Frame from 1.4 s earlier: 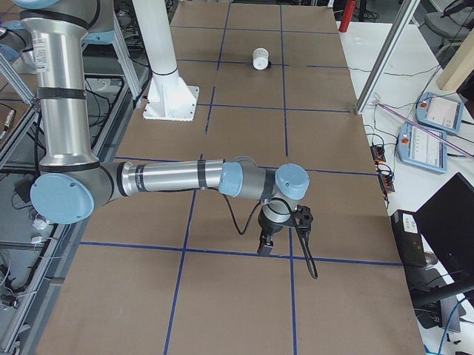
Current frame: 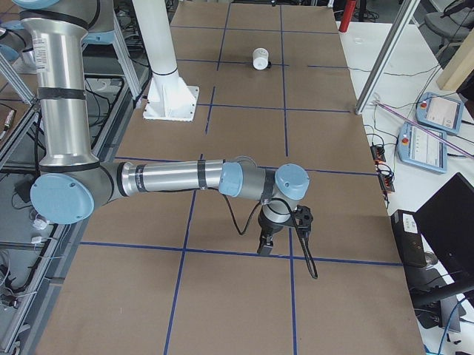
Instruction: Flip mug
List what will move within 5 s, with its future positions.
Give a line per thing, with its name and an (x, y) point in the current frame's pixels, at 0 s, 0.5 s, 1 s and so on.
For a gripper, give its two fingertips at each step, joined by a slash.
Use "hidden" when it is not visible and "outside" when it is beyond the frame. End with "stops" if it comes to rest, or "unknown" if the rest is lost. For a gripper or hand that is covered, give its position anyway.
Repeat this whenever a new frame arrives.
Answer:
white mug: (261, 58) (261, 58) (261, 58) (261, 58) (261, 58) (260, 58) (264, 62) (268, 66) (265, 78) (260, 90) (258, 95)
right gripper: (273, 6)/(273, 4) (269, 22)/(269, 19) (266, 33)/(266, 30) (263, 44)/(264, 41) (261, 53)/(262, 50) (261, 54)/(261, 51) (266, 58)/(265, 56) (271, 62)/(270, 60) (269, 77)/(268, 75) (265, 93)/(265, 90) (267, 85)/(266, 82)

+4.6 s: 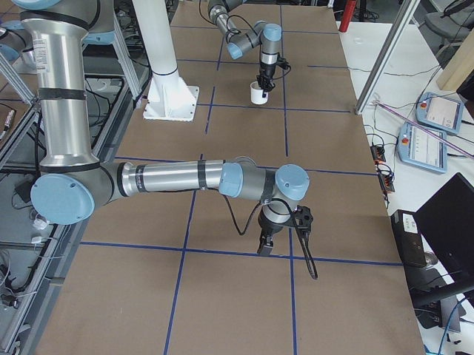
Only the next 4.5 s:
right gripper: (264, 97)/(264, 94) (267, 81)/(267, 77) (270, 64)/(270, 61) (272, 44)/(272, 41) (272, 18)/(272, 16) outside outside outside outside outside

